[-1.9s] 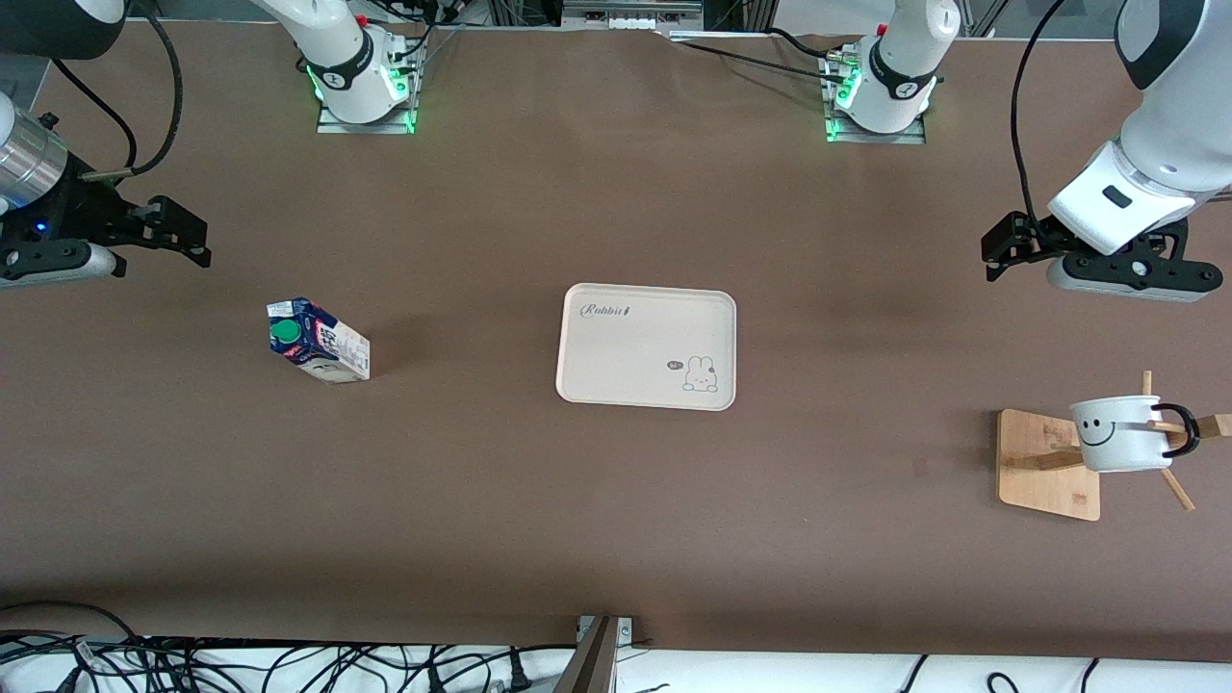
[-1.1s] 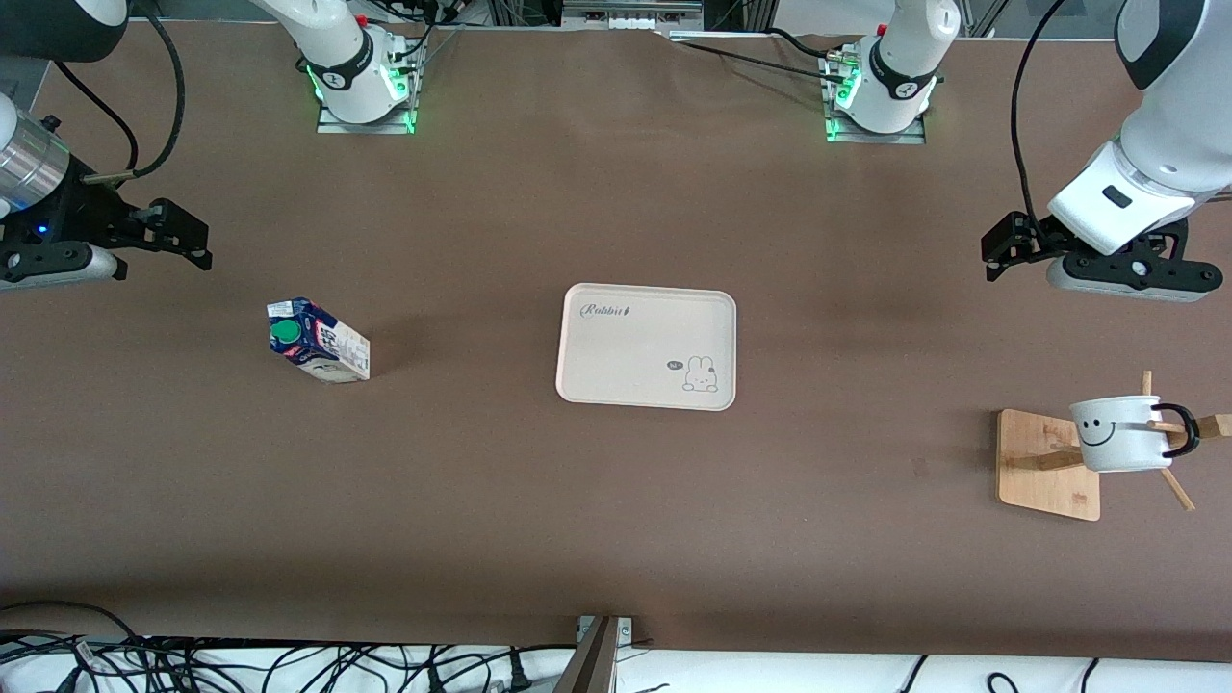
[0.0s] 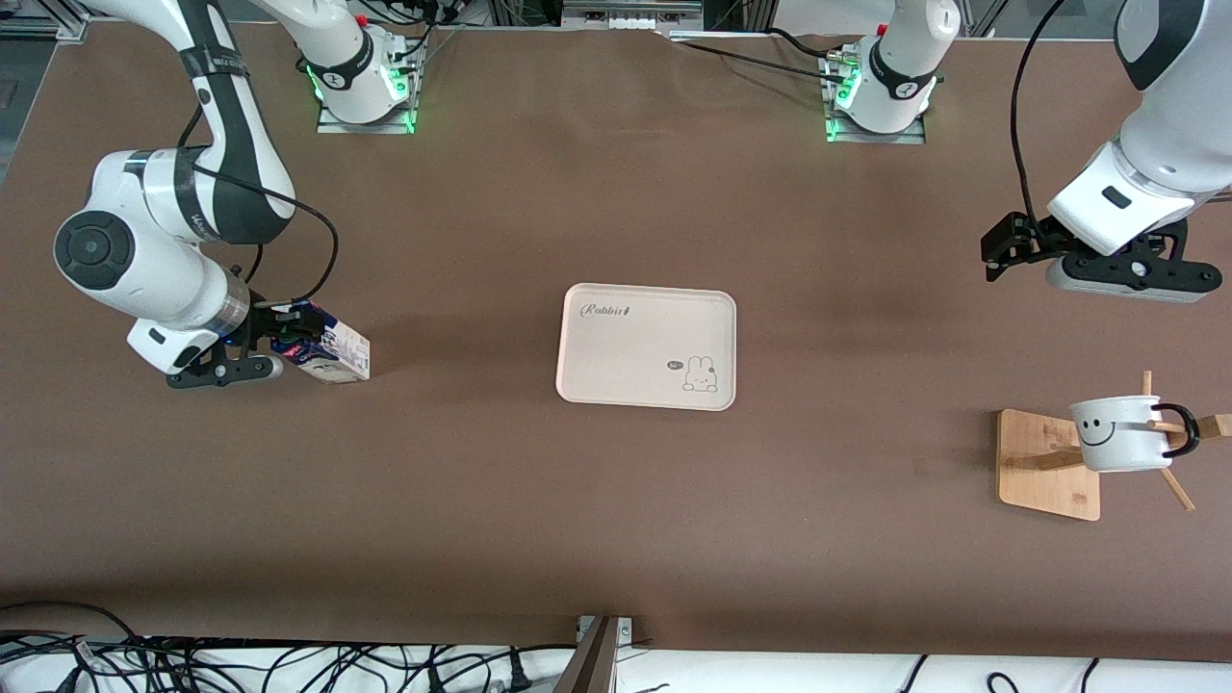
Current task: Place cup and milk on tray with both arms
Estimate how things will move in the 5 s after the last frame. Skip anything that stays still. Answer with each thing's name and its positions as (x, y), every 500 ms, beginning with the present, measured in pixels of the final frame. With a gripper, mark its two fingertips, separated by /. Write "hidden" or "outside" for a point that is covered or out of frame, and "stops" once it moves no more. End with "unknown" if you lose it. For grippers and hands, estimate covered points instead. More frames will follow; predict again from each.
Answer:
blue and white milk carton: (320, 341) (319, 341) (318, 348) (432, 337) (584, 310) (598, 321) stops
white smiley mug: (1126, 433) (1126, 433) (1126, 433) (1126, 433) (1126, 433) (1126, 433) (1126, 433) (1126, 433) (1128, 433) (1116, 432) (1086, 412)
robot's left gripper: (990, 276)/(1070, 284) (988, 278)/(1068, 287) (980, 310)/(1059, 322) (1008, 341)/(1077, 340) (1044, 363)/(1092, 347) (1053, 386)/(1097, 362) (1075, 397)/(1107, 370) (1083, 431)/(1097, 406) (1082, 431)/(1088, 422) (1072, 432)/(1075, 429) (1044, 405)/(1048, 402)
robot's right gripper: (255, 344)/(315, 337) (272, 331)/(322, 326) (284, 333)/(310, 330) (394, 316)/(421, 314) (567, 280)/(594, 281) (583, 299)/(609, 300) (576, 310)/(622, 313) (494, 299)/(556, 310) (278, 258)/(348, 261) (162, 228)/(235, 221) (135, 231)/(210, 226)

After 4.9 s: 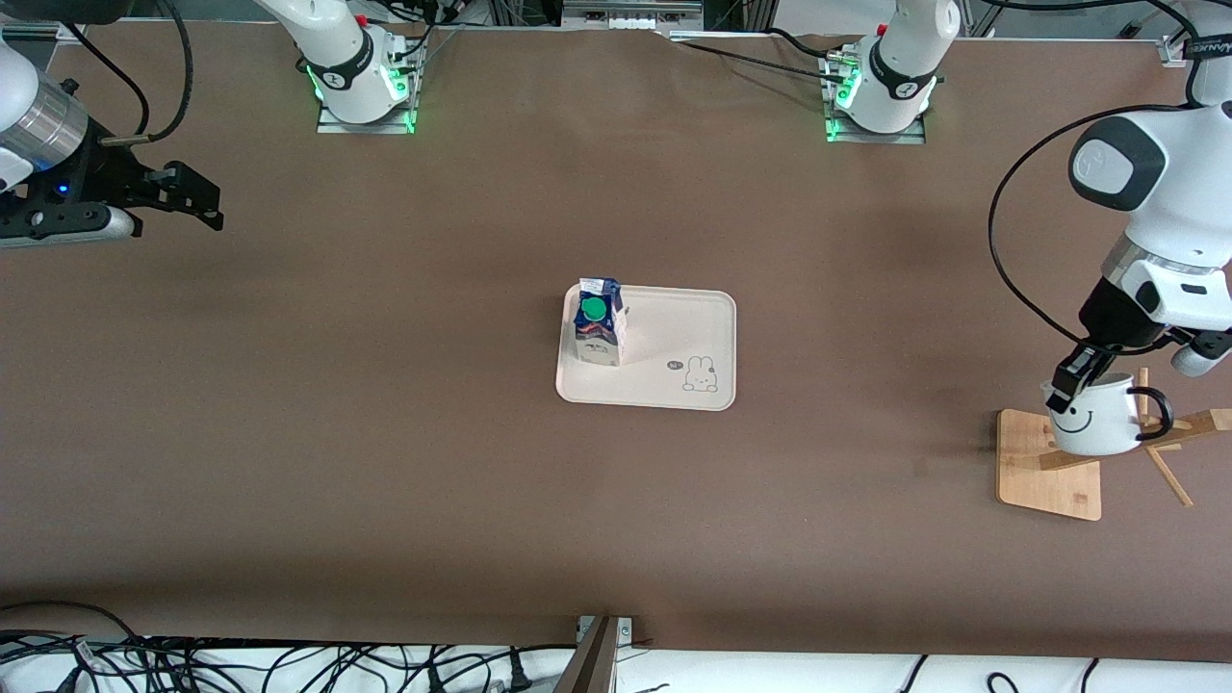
white smiley mug: (1103, 416) (1034, 401) (924, 363) (812, 324) hidden hidden hidden hidden hidden hidden hidden
robot's left gripper: (1054, 411)/(1058, 408) (992, 388)/(997, 386) (916, 315)/(922, 314) (800, 291)/(806, 291) (699, 290)/(705, 291) (676, 285)/(681, 286) (689, 298)/(694, 299) (681, 293)/(686, 293) (681, 295)/(689, 295) (669, 298)/(702, 300) (661, 298)/(711, 301)
robot's right gripper: (143, 230)/(217, 224) (126, 235)/(203, 230) (119, 242)/(199, 236) (126, 245)/(206, 238) stops

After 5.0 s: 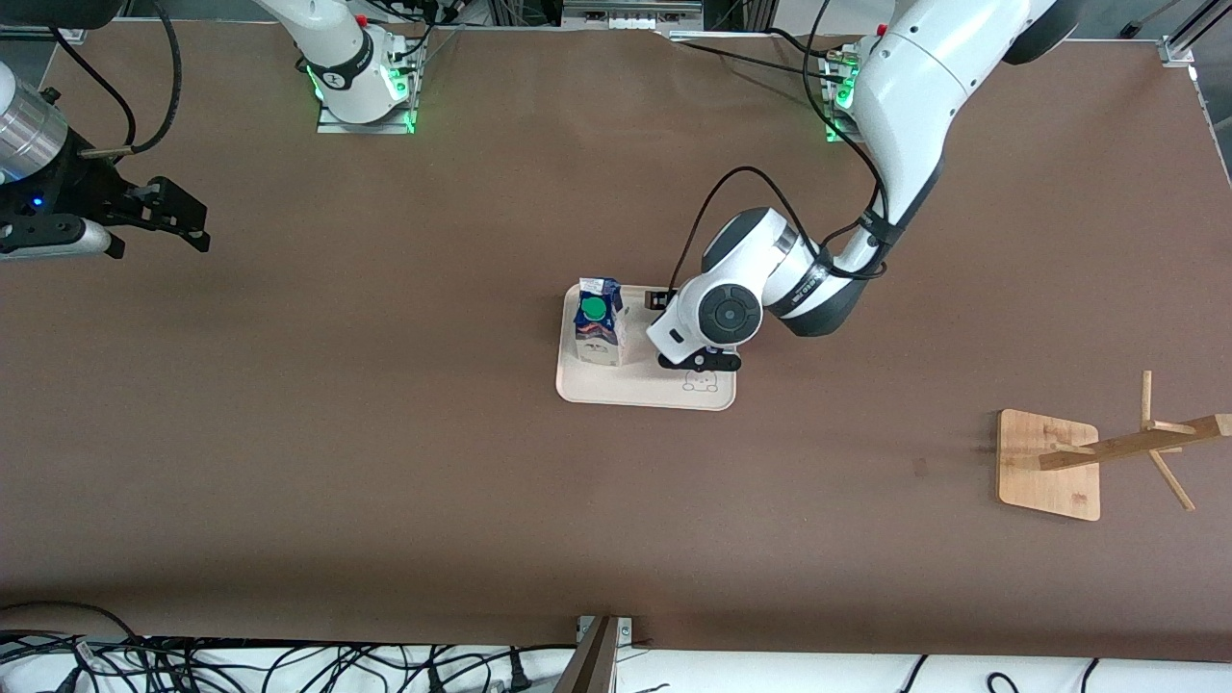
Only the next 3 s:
robot's left gripper: (661, 298)/(711, 301) (658, 306)/(710, 308) (710, 297)/(769, 299) (811, 293)/(878, 295) (903, 278)/(973, 287) (1013, 260)/(1083, 273) (1050, 243)/(1130, 259)

